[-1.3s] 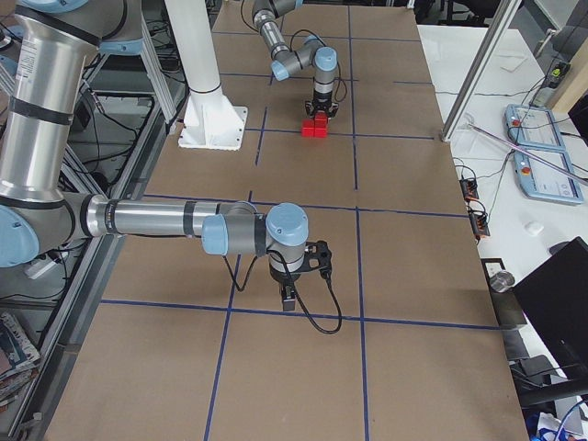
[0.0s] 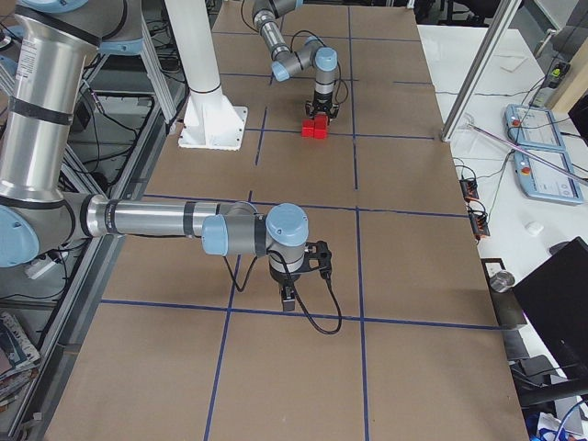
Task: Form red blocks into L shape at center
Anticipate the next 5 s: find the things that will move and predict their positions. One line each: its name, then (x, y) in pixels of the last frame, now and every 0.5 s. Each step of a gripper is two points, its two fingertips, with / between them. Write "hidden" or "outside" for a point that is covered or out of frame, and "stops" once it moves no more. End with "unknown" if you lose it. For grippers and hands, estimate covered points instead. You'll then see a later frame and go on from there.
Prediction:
robot's left gripper: (314, 125)/(326, 126) (310, 122)/(329, 124) (311, 104)/(330, 109) (313, 75)/(327, 83) (324, 49)/(330, 59) (331, 16)/(331, 26) outside/(322, 4) outside/(316, 3) stops

